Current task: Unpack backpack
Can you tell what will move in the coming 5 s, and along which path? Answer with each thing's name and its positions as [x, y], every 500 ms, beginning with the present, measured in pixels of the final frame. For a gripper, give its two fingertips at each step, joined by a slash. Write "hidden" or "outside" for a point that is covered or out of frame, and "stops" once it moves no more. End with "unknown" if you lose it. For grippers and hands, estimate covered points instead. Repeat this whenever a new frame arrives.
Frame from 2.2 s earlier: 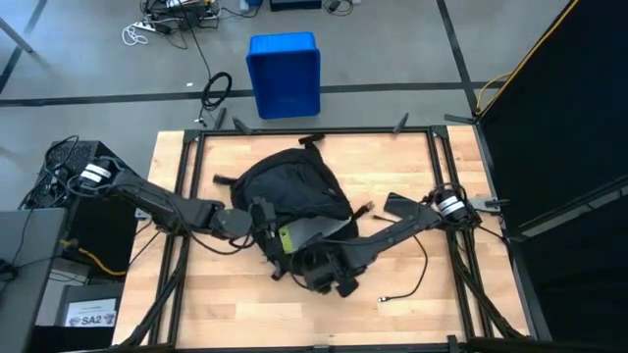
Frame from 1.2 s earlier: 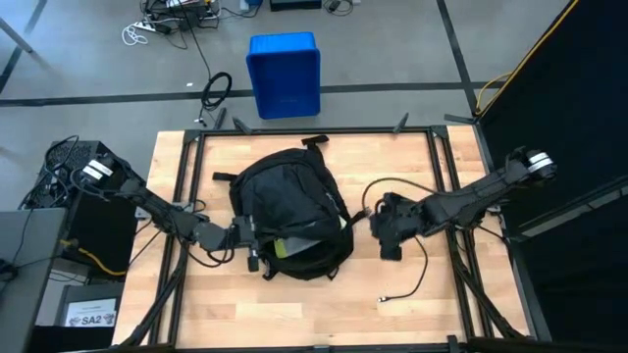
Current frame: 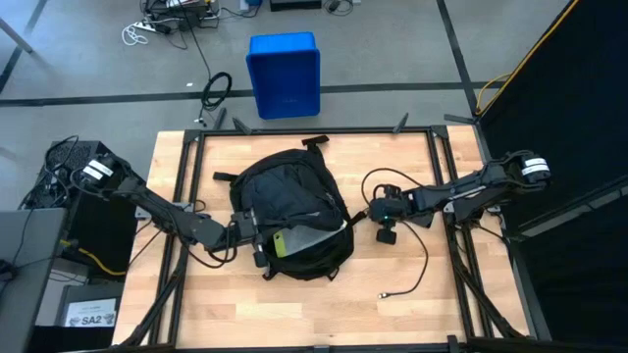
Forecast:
black charging cable: [418, 256] [394, 250] [368, 245] [338, 241] [335, 233] [335, 242] [340, 234] [350, 228] [359, 223] [358, 225] [347, 239]
robot's left gripper: [287, 223]/[287, 223] [287, 223]/[287, 223] [287, 219]/[287, 219] [287, 216]/[287, 216] [284, 208]/[284, 208] [283, 206]/[283, 206] [284, 206]/[284, 206] [285, 205]/[285, 205] [288, 216]/[288, 216] [290, 228]/[290, 228] [290, 237]/[290, 237]
robot's right gripper: [375, 216]/[376, 216] [354, 223]/[354, 223] [347, 230]/[347, 230] [298, 219]/[298, 219] [292, 215]/[292, 215] [306, 248]/[306, 248] [292, 199]/[292, 199] [297, 249]/[297, 249] [309, 260]/[309, 260] [321, 260]/[321, 260] [316, 266]/[316, 266]

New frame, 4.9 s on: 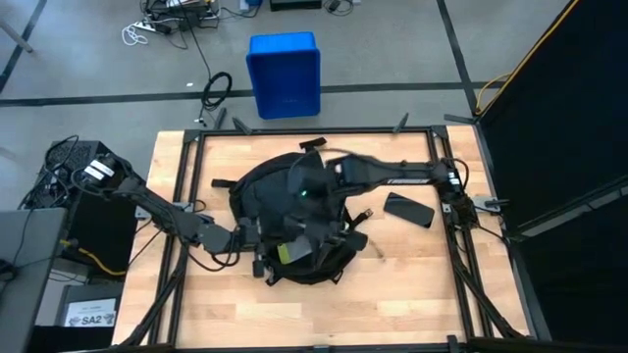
black charging cable: [347, 236] [343, 250] [344, 250] [345, 250] [344, 250] [342, 250] hidden [313, 278] [304, 279] hidden hidden
robot's left gripper: [290, 238]/[290, 238] [289, 229]/[289, 235] [285, 224]/[287, 244] [330, 241]/[337, 259] [334, 218]/[342, 233] [311, 215]/[311, 215] [289, 230]/[289, 230] [277, 235]/[277, 235] [279, 242]/[279, 242] [283, 234]/[283, 234] [284, 218]/[284, 218]
robot's right gripper: [317, 266]/[317, 266] [318, 251]/[318, 251] [317, 247]/[317, 247] [314, 248]/[314, 248] [317, 258]/[317, 258] [351, 284]/[351, 284] [339, 300]/[339, 300] [306, 286]/[306, 286] [321, 276]/[317, 270] [308, 270]/[295, 240] [305, 269]/[293, 239]

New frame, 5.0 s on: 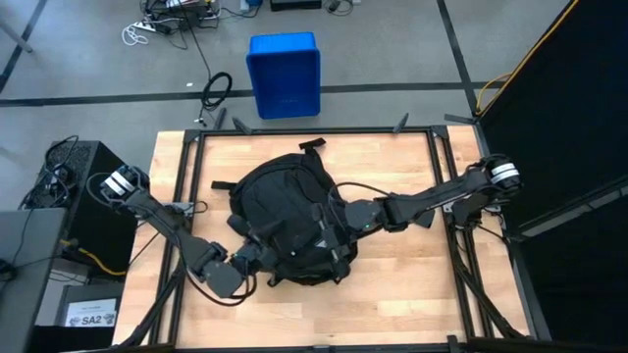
robot's left gripper: [284, 218]/[284, 218] [285, 210]/[285, 210] [296, 214]/[296, 214] [285, 212]/[285, 212] [285, 200]/[285, 200] [298, 212]/[298, 212] [311, 228]/[311, 228] [316, 236]/[316, 236] [315, 234]/[315, 234] [289, 224]/[291, 227] [269, 231]/[278, 242]
robot's right gripper: [305, 269]/[293, 239] [305, 271]/[293, 240] [296, 249]/[291, 217] [303, 253]/[296, 221] [300, 263]/[293, 232] [293, 244]/[291, 212] [292, 244]/[289, 213] [292, 246]/[288, 216] [292, 241]/[291, 235] [294, 236]/[294, 236] [309, 235]/[309, 234]

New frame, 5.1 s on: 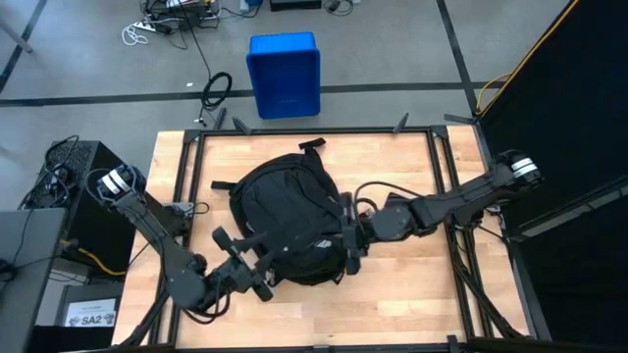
robot's left gripper: [270, 232]/[278, 244] [300, 258]/[303, 271] [304, 255]/[307, 273] [312, 246]/[313, 255] [317, 226]/[317, 226] [315, 223]/[315, 223] [314, 222]/[314, 222] [308, 220]/[308, 220] [309, 223]/[309, 223] [304, 222]/[304, 223] [285, 216]/[285, 216]
robot's right gripper: [314, 234]/[314, 234] [336, 247]/[336, 247] [341, 250]/[341, 250] [345, 255]/[345, 255] [340, 264]/[340, 264] [322, 227]/[322, 227] [325, 252]/[323, 247] [357, 254]/[351, 233] [390, 217]/[393, 201] [395, 193]/[402, 184] [394, 196]/[399, 189]

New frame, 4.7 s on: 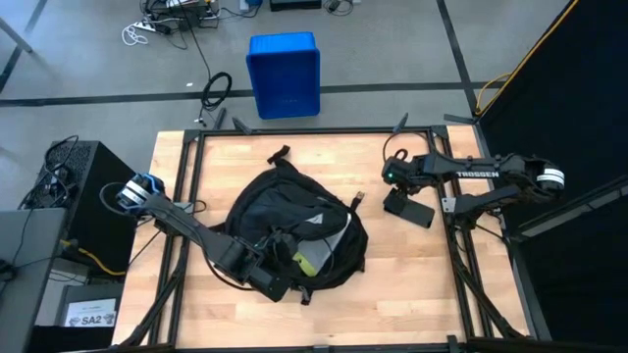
black backpack: [295, 227] [287, 221] [281, 217] stops
black charging cable: [330, 254] [315, 248] [303, 243] hidden hidden hidden hidden hidden hidden hidden hidden
black smartphone: [409, 210] [409, 210] [408, 212] [401, 224] [395, 236] [389, 245] [384, 244] [374, 259] [369, 278] [365, 282] [354, 285]
robot's left gripper: [299, 223]/[299, 223] [273, 206]/[273, 206] [280, 204]/[285, 214] [300, 218]/[306, 236] [327, 254]/[329, 273] [347, 271]/[347, 288] [350, 267]/[350, 283] [347, 260]/[348, 276] [346, 267]/[345, 283] [348, 278]/[345, 293] [341, 291]/[334, 304]
robot's right gripper: [395, 194]/[401, 186] [394, 196]/[398, 189] [393, 197]/[399, 188] [400, 213]/[402, 208] [387, 238]/[388, 235] [374, 259]/[374, 255] [401, 229]/[403, 227] [386, 248]/[388, 246] [378, 261]/[378, 259] [386, 270]/[385, 267] [373, 265]/[373, 263]

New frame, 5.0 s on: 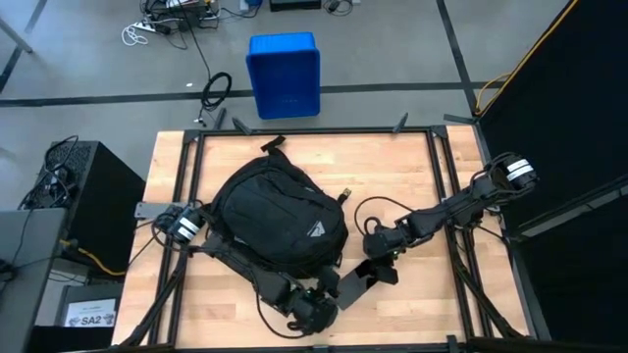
robot's left gripper: [341, 291]/[334, 304] [341, 288]/[334, 302] [339, 278]/[335, 293] [336, 266]/[334, 280] [330, 272]/[328, 288] [322, 284]/[318, 299] [328, 286]/[322, 300] [331, 285]/[324, 297] [333, 284]/[327, 297] [331, 282]/[327, 297] [325, 285]/[322, 301]
robot's right gripper: [373, 265]/[373, 263] [372, 272]/[372, 269] [373, 274]/[373, 272] [383, 289]/[382, 286] [370, 280]/[369, 278] [386, 272]/[385, 272] [385, 283]/[377, 270] [372, 288]/[361, 275] [361, 290]/[352, 278] [354, 293]/[348, 276] [354, 302]/[345, 276]

